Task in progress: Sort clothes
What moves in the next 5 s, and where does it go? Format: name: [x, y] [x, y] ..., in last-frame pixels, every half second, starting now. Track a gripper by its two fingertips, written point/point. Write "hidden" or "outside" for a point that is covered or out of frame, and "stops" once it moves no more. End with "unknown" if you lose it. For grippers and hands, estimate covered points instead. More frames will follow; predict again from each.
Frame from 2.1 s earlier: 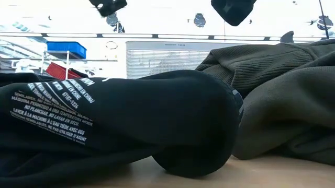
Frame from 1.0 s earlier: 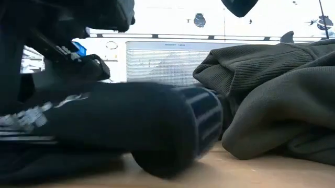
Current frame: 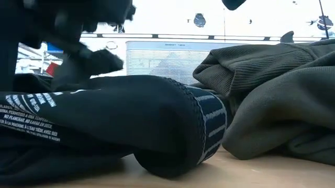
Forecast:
black boxer briefs: [106, 127] [62, 119] [47, 115] [49, 115] [50, 115] [50, 115] [50, 115] [50, 115] [50, 116] stops
olive green hoodie: [264, 100] [264, 100] [265, 101] [267, 102] [266, 106] [272, 100] [274, 86] [269, 78] [257, 78] [240, 77] [222, 76]
left gripper: [0, 112]/[58, 100] [11, 99]/[33, 95] outside outside outside outside outside [181, 110]/[169, 109] outside outside outside
right gripper: outside outside outside [311, 69]/[304, 65] [332, 84]/[326, 80] outside outside outside outside outside outside

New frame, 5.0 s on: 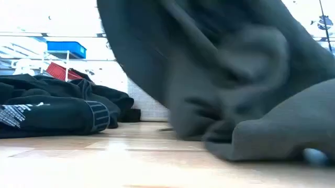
olive green hoodie: [222, 76] [162, 89] [144, 95] [146, 94] [148, 92] [163, 84] [165, 84] [164, 95] [161, 101] [155, 103] [152, 104]

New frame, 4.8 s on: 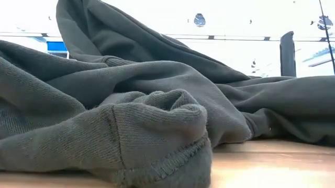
olive green hoodie: [152, 104] [152, 104] [152, 104] [152, 104] [152, 104] [152, 103] [157, 96] [162, 89] [167, 87] [173, 94] [175, 97]
right gripper: outside [295, 109]/[327, 104] [302, 118]/[325, 113] [310, 128]/[322, 121] [319, 135]/[325, 128] [328, 138]/[333, 133] outside outside outside outside outside

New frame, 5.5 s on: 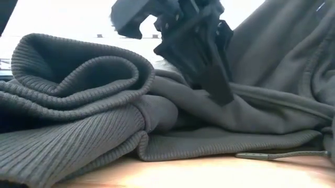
olive green hoodie: [175, 97] [175, 96] [175, 84] [173, 70] [176, 60] [179, 54] [171, 78] [169, 104] [170, 118] stops
left gripper: [227, 103]/[229, 91] [226, 92]/[222, 89] outside outside outside outside outside outside [116, 53]/[122, 50] [86, 65]/[96, 61] [59, 54]/[68, 48]

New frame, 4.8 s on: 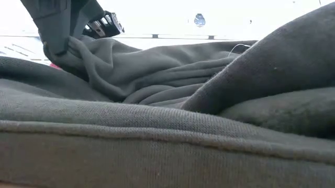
olive green hoodie: [170, 115] [170, 115] [170, 115] [172, 115] [179, 110] [178, 103] [176, 102] stops
left gripper: [59, 54]/[68, 48] outside outside outside outside outside outside outside outside [71, 56]/[83, 58] [78, 71]/[90, 70]

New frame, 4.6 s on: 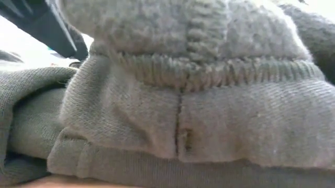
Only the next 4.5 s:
olive green hoodie: [175, 102] [175, 102] [176, 102] [176, 102] [176, 102] [176, 102] [176, 101] [174, 98] [169, 95] [169, 94]
left gripper: [71, 56]/[83, 58] [80, 75]/[91, 73] [75, 66]/[80, 73] [70, 58]/[69, 73] [65, 50]/[59, 73] [74, 57]/[55, 75] [73, 72]/[54, 76] [81, 68]/[87, 65] outside outside

